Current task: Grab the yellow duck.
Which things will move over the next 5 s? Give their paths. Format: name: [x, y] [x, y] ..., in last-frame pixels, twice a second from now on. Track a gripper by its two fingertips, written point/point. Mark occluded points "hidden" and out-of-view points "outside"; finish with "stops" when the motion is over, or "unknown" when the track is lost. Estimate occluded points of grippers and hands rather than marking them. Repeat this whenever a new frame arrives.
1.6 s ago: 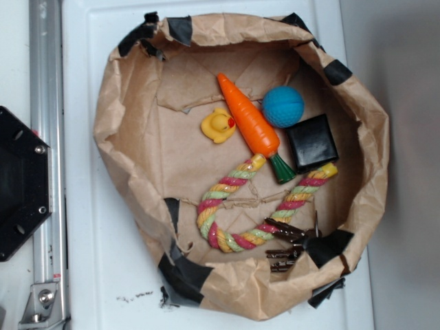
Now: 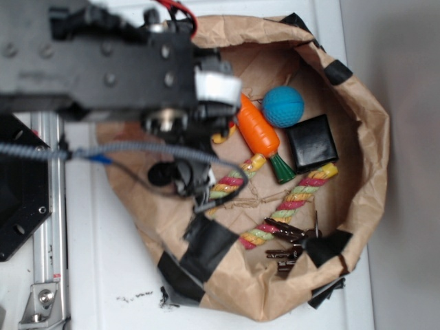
black robot gripper: [164, 146]/[221, 135] [168, 111]/[225, 96] [176, 105]/[232, 88] [181, 102]/[235, 86] [188, 97]/[238, 82] [191, 92]/[239, 77] [194, 91]/[241, 76] [198, 92]/[244, 79] [198, 109]/[244, 96] [196, 119]/[243, 107] [198, 132]/[237, 122]

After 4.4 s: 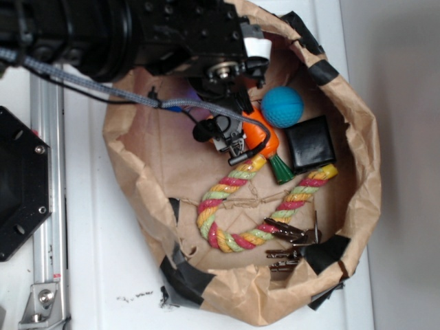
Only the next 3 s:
black robot gripper: [197, 115]/[243, 103] [196, 131]/[239, 121] [202, 134]/[231, 129] [205, 131]/[225, 125] [200, 120]/[220, 114] [195, 109]/[215, 103] [192, 103]/[212, 97]

